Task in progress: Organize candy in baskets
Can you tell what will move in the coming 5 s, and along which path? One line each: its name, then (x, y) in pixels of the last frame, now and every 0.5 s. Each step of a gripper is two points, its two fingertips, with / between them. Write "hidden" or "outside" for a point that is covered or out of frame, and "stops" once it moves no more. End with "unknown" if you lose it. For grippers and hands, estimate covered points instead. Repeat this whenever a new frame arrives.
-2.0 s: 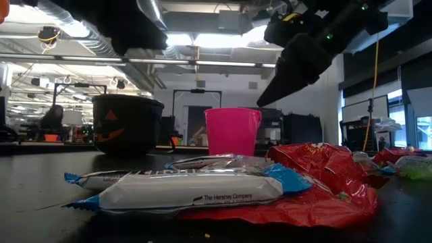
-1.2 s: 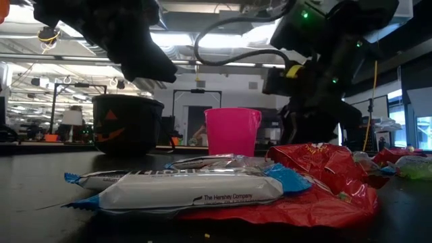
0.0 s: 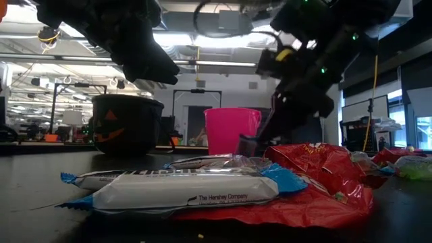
white and blue Hershey's bar: (246, 151) (235, 118) (224, 106) (215, 100) (207, 95) (198, 90) (152, 55) (132, 72) hidden hidden hidden
left gripper: (176, 82)/(179, 70) (198, 78)/(199, 68) (217, 92)/(221, 87) (216, 93)/(219, 89) (210, 91)/(213, 87) (205, 90)/(207, 86) (155, 52)/(158, 49) (136, 65)/(140, 61) (147, 59)/(152, 55) (159, 36)/(163, 30) (165, 48)/(168, 42)
right gripper: (257, 142)/(254, 139) (249, 110)/(246, 106) (240, 97)/(236, 92) (236, 92)/(233, 87) (234, 89)/(231, 83) (232, 85)/(229, 79) (233, 83)/(230, 76) (234, 81)/(230, 75) (232, 80)/(230, 74) (234, 118)/(231, 113) (224, 148)/(216, 139)

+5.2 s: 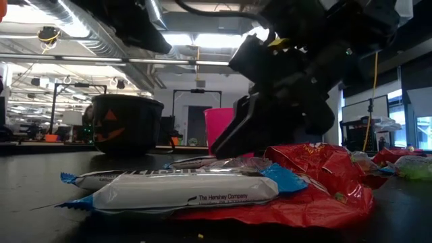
white and blue Hershey's bar: (203, 163) (202, 163) (190, 151) (176, 158) (162, 165) (159, 165) stops
small red candy wrapper: hidden hidden (215, 159) (214, 162) (213, 164) (216, 164) (221, 159) (219, 125) (217, 92) (214, 73) (211, 65)
left gripper: (167, 53)/(171, 47) (167, 55)/(171, 49) (167, 55)/(171, 49) (167, 55)/(171, 49) (167, 55)/(171, 49) (167, 55)/(171, 49) (167, 55)/(171, 49) (178, 60)/(182, 52) (189, 65)/(193, 56) (195, 65)/(201, 54) (200, 68)/(210, 57)
right gripper: (219, 159)/(211, 150) (220, 164)/(212, 158) (217, 162)/(213, 157) (223, 156)/(218, 150) (229, 151)/(223, 144) (233, 166)/(223, 161) (230, 162)/(227, 158) (225, 131)/(222, 127) (221, 100)/(217, 96) (216, 81)/(213, 76) (212, 69)/(210, 64)

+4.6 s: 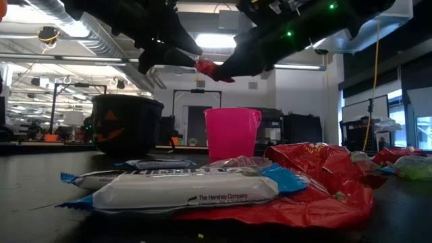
small red candy wrapper: (213, 71) (211, 64) (213, 65) (168, 33) hidden hidden hidden hidden hidden hidden hidden
left gripper: (196, 65)/(202, 53) (201, 69)/(212, 57) (204, 65)/(209, 59) (151, 36)/(155, 27) outside outside outside outside outside outside outside
right gripper: (215, 79)/(212, 74) (212, 67)/(210, 63) (211, 67)/(209, 62) (212, 61)/(209, 56) (214, 58)/(208, 53) (216, 54)/(206, 46) (212, 39)/(205, 20) (210, 33)/(205, 11) (210, 34)/(205, 13) (209, 36)/(204, 14) (201, 53)/(195, 35)

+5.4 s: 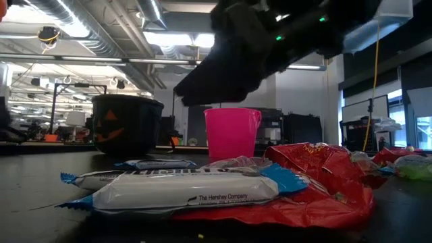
white and blue Hershey's bar: (157, 165) (154, 165) (151, 165) (148, 164) (147, 163) (146, 149) (146, 113) (146, 78) (144, 63) (140, 53) (139, 57)
left gripper: outside outside outside (101, 5)/(95, 0) (101, 5)/(95, 0) (105, 12)/(101, 4) (118, 29)/(117, 14) (130, 46)/(133, 24) (137, 58)/(141, 34) (142, 68)/(148, 45) (139, 59)/(143, 50)
right gripper: (183, 103)/(174, 90) (180, 126)/(172, 116) (176, 149)/(169, 143) (174, 167)/(168, 163) (177, 166)/(171, 162) (178, 153)/(173, 149) (176, 121)/(172, 117) (174, 89)/(170, 85) (171, 75)/(168, 70) (168, 65)/(165, 61) (169, 67)/(165, 62)

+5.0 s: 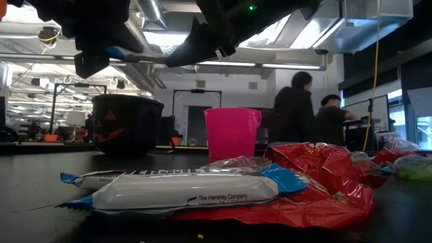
white and blue Hershey's bar: (139, 57) (142, 54) (140, 58) (134, 66) hidden hidden hidden hidden hidden hidden hidden
orange candy in clear wrapper: (363, 163) (363, 163) (363, 163) (363, 163) (363, 163) (363, 163) (363, 163) (363, 163) (363, 163) (362, 164) (312, 125)
left gripper: (139, 59)/(143, 50) (138, 55)/(143, 50) (136, 59)/(141, 55) (131, 72)/(137, 68) (124, 60)/(131, 56) (114, 23)/(119, 21) (118, 10)/(124, 8) (116, 5)/(122, 3) (110, 4)/(115, 2) (109, 5)/(114, 3) (110, 13)/(115, 11)
right gripper: (169, 67)/(165, 62) (169, 68)/(173, 57) (202, 49)/(197, 44) (215, 44)/(208, 40) (240, 50)/(235, 47) (292, 66)/(289, 62) (323, 116)/(320, 109) (329, 126)/(324, 119) (343, 139)/(337, 131) (353, 160)/(346, 155) (306, 127)/(300, 123)

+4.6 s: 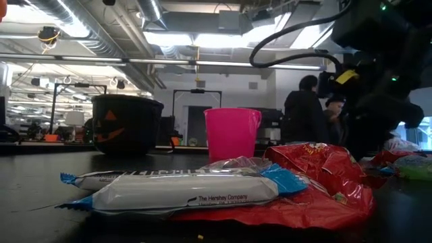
orange candy in clear wrapper: (362, 164) (299, 116) (253, 70) (242, 77) (238, 77) hidden hidden hidden hidden hidden hidden
left gripper: (109, 5)/(114, 3) (110, 14)/(116, 13) (110, 17)/(116, 15) (110, 17)/(116, 16) (110, 17)/(116, 16) (110, 17)/(116, 16) (112, 24)/(119, 23) (127, 36)/(134, 34) (150, 64)/(157, 59) (168, 93)/(176, 85) (174, 100)/(183, 93)
right gripper: (355, 164)/(348, 160) (294, 117)/(289, 113) (249, 73)/(244, 69) (239, 81)/(236, 77) (236, 81)/(231, 77) (234, 79)/(227, 71) (237, 60)/(233, 52) (250, 71)/(246, 66) (259, 88)/(254, 83) (263, 92)/(259, 88) (262, 92)/(258, 88)

